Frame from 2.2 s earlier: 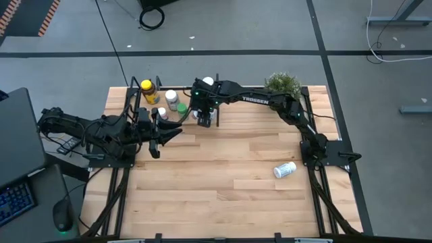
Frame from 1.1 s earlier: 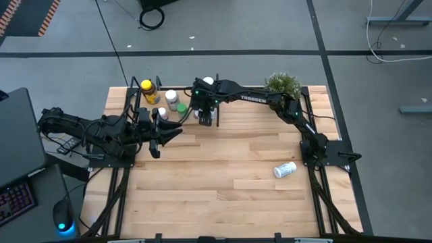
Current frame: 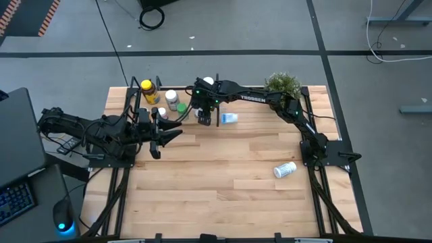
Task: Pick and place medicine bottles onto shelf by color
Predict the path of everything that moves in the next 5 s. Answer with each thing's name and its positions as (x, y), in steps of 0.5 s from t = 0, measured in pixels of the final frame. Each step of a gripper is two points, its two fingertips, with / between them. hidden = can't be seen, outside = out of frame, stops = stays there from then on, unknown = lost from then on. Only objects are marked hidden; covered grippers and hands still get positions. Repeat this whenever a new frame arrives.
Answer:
white bottle with blue label: (228, 118) (252, 118) stops
robot's right gripper: (199, 116)/(200, 109) (200, 116)/(202, 107) (201, 103)/(205, 93) (224, 98)/(228, 87) (241, 106)/(246, 97) (251, 118)/(255, 109) (255, 123)/(259, 114) (254, 122)/(258, 113) (256, 125)/(259, 115) stops

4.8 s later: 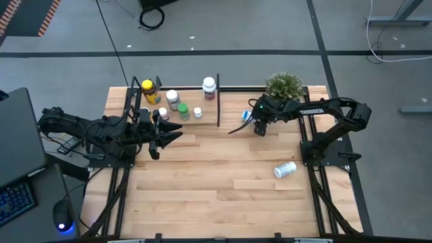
white bottle with blue label: (250, 117) (247, 120) (232, 125) (219, 136) (211, 146) (210, 146) (211, 145) (212, 145) stops
robot's left gripper: (182, 126)/(183, 133) (182, 123)/(183, 131) (181, 121)/(183, 129) (195, 127)/(196, 135) (202, 132)/(204, 140) (204, 137)/(206, 145) (204, 143)/(206, 150) (203, 146)/(205, 153) (203, 142)/(205, 150) (205, 143)/(207, 151) (202, 141)/(204, 148)
robot's right gripper: (254, 124)/(257, 116) (254, 127)/(256, 121) (245, 132)/(247, 125) (225, 143)/(226, 135) (217, 153)/(217, 143) (215, 152)/(215, 142) (218, 149)/(218, 139) (216, 147)/(217, 138) (214, 146)/(215, 137) stops

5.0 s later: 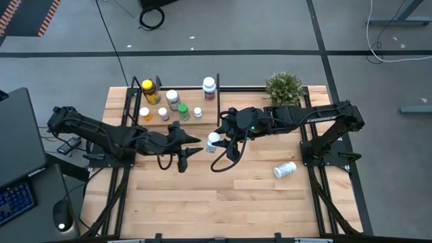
white bottle with blue label: (213, 142) (213, 124) (208, 117) (204, 111) (199, 104) (196, 95) (193, 90) (191, 91) (192, 92) (194, 94) hidden
robot's left gripper: (202, 141)/(204, 148) (181, 125)/(184, 132) (176, 119)/(177, 126) (169, 118)/(169, 125) (166, 117)/(166, 124) stops
robot's right gripper: (212, 143)/(213, 134) (212, 127)/(214, 118) (202, 127)/(204, 118) (200, 119)/(203, 111) (195, 102)/(199, 94) (194, 85)/(199, 78) (187, 90)/(191, 83) (185, 92)/(190, 86) (187, 94)/(191, 88) (190, 94)/(196, 89) (191, 96)/(196, 91)

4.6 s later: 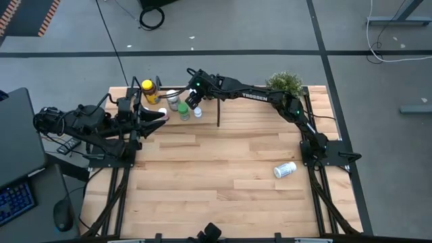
robot's left gripper: (165, 114)/(166, 121) (165, 114)/(166, 121) (165, 114)/(166, 121) (165, 114)/(166, 121) (165, 114)/(166, 121) (164, 111)/(165, 119) (163, 109)/(164, 116) (166, 110)/(167, 117) (171, 108)/(173, 115) (172, 107)/(173, 114) (180, 112)/(182, 119)
robot's right gripper: (191, 95)/(197, 89) (190, 96)/(196, 92) (190, 97)/(196, 91) (188, 96)/(195, 90) (187, 95)/(194, 89) (189, 89)/(196, 82) (189, 98)/(194, 90) (221, 131)/(224, 122) (239, 149)/(241, 138) (256, 160)/(260, 150) (275, 169)/(282, 162)

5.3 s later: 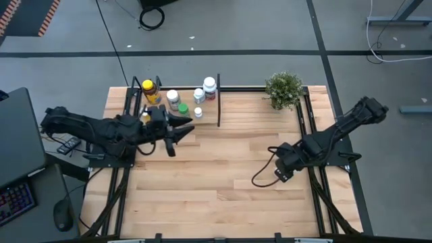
robot's left gripper: (192, 119)/(194, 126) (195, 121)/(197, 128) (195, 115)/(197, 122) (194, 110)/(196, 116) (194, 108)/(196, 115) (194, 108)/(196, 115) (193, 106)/(196, 113) (192, 104)/(195, 112) (192, 106)/(195, 114) (204, 115)/(206, 122) (208, 116)/(210, 124)
robot's right gripper: (284, 174)/(292, 167) (285, 175)/(299, 165) (283, 174)/(297, 166) (280, 172)/(294, 164) (276, 177)/(289, 170) (275, 178)/(288, 170) (276, 184)/(289, 175) (277, 189)/(290, 181) (276, 180)/(290, 174) (278, 183)/(290, 174) (277, 184)/(287, 174)

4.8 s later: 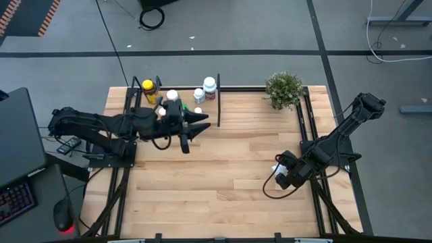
white bottle with pale label: (282, 169) (280, 168) (278, 167) (280, 168) (281, 169) hidden hidden (238, 140) (234, 137) stops
robot's left gripper: (209, 117)/(210, 124) (210, 114)/(212, 121) (211, 113)/(213, 121) (217, 127)/(219, 134) (215, 134)/(217, 142) (215, 127)/(218, 134) (218, 125)/(218, 134) (220, 124)/(220, 142) (234, 124)/(237, 141) (231, 127)/(235, 143) (231, 132)/(236, 147)
robot's right gripper: (277, 182)/(288, 174) (271, 182)/(280, 171) (269, 181)/(272, 167) (280, 178)/(276, 162) (283, 177)/(279, 162) (284, 175)/(283, 165) (257, 167)/(260, 158) (232, 148)/(235, 138) (227, 145)/(231, 136) stops

